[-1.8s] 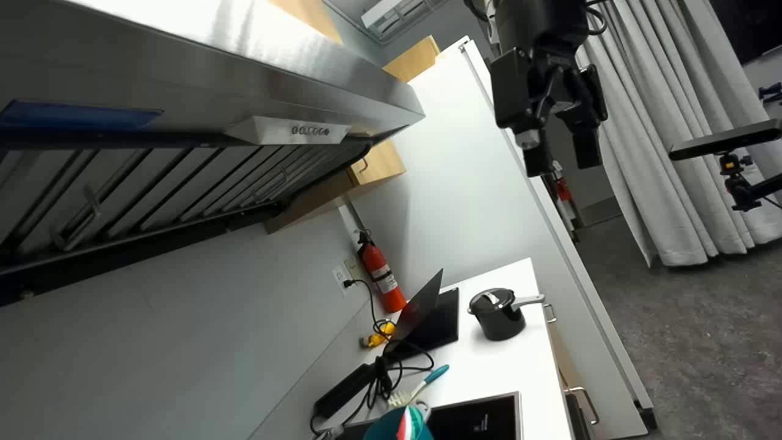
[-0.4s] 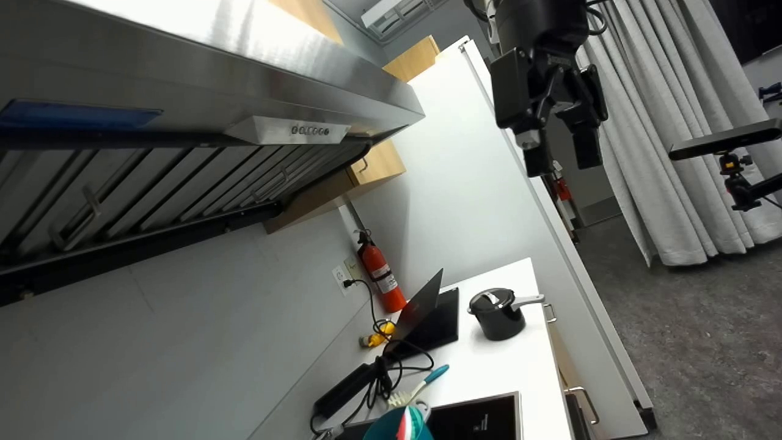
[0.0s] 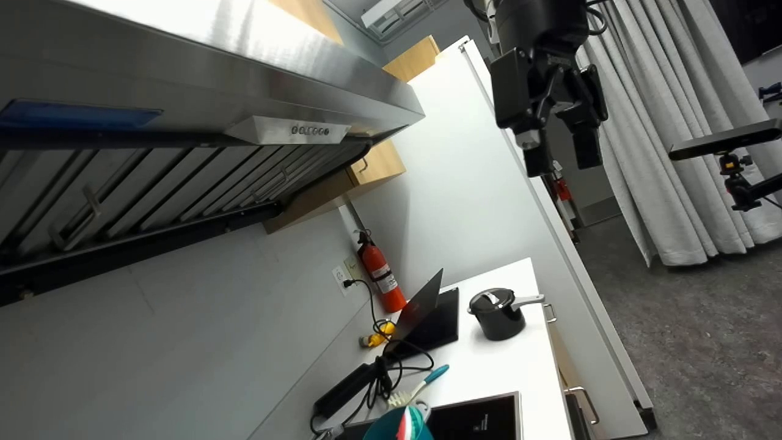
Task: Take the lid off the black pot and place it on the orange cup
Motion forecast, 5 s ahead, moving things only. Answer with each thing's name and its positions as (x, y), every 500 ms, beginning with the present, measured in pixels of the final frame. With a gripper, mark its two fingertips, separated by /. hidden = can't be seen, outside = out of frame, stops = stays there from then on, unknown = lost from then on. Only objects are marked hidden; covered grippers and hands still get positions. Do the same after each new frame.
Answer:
gripper: (590, 167)/(543, 175) (593, 168)/(545, 177) (596, 168)/(545, 181) (598, 169)/(545, 183) (598, 169)/(546, 183) (598, 169)/(546, 183) (597, 182)/(547, 200) (567, 202)/(524, 222) (539, 213)/(501, 233) (539, 215)/(501, 235) (544, 227)/(508, 248)

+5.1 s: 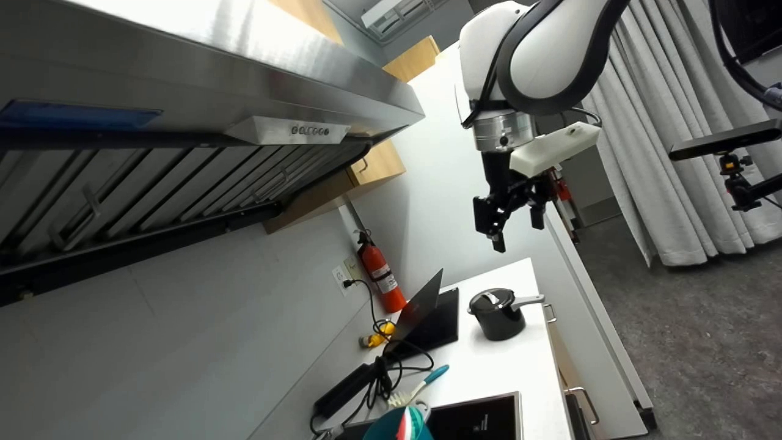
gripper: (538, 228)/(502, 249) (511, 231)/(477, 251) (510, 233)/(478, 252) (511, 235)/(479, 254) (516, 244)/(486, 263) (508, 259)/(479, 278) (502, 265)/(475, 285) (505, 275)/(478, 295) (502, 274)/(476, 293) (502, 279)/(476, 298) (500, 285)/(482, 299)

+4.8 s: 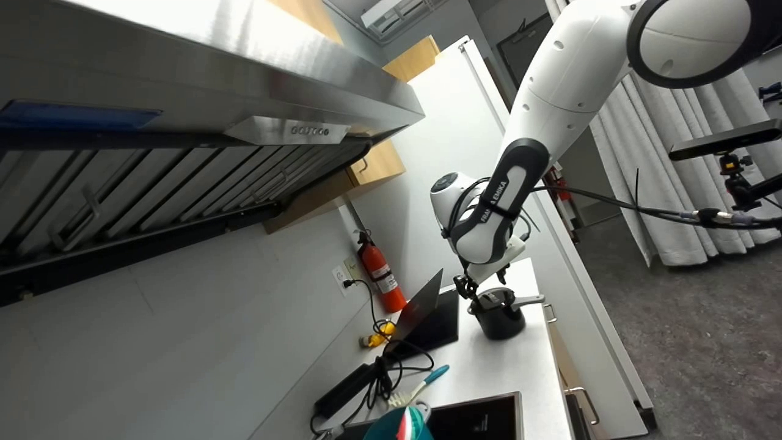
glass pot lid: (491, 301) (489, 299) (488, 297) (478, 293) (475, 307) (476, 334) (466, 359) (441, 373) (416, 391) (396, 408) (377, 424)
gripper: (503, 282)/(479, 300) (494, 287)/(484, 295) (488, 288)/(484, 291) (476, 282)/(472, 285) (471, 296)/(467, 300) (472, 325)/(468, 329) (463, 348)/(459, 353) (434, 359)/(431, 365) (409, 376)/(405, 383) (396, 395)/(393, 403) (380, 419)/(376, 428)

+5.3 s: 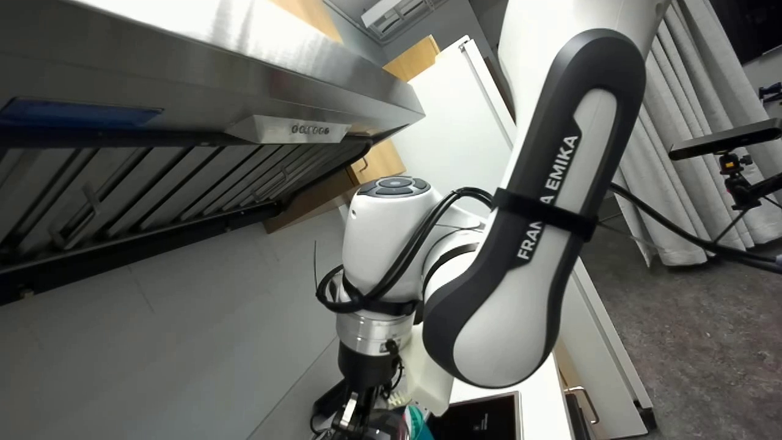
gripper: (363, 426)/(359, 436) outside outside outside outside outside outside (340, 435)/outside (345, 420)/outside (387, 342)/(366, 383) (455, 295)/(438, 326)

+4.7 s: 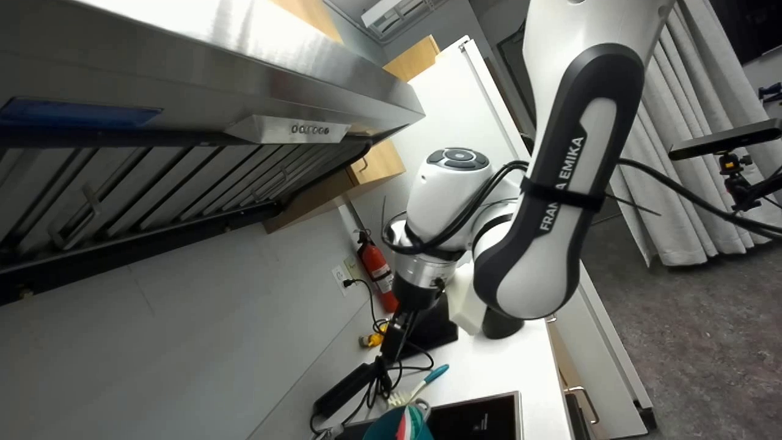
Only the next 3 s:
gripper: (408, 322)/(390, 359) (475, 287)/(459, 317) (512, 253)/(497, 280) (537, 220)/(520, 245) (572, 199)/(553, 222) (581, 196)/(562, 220) (581, 196)/(562, 220)

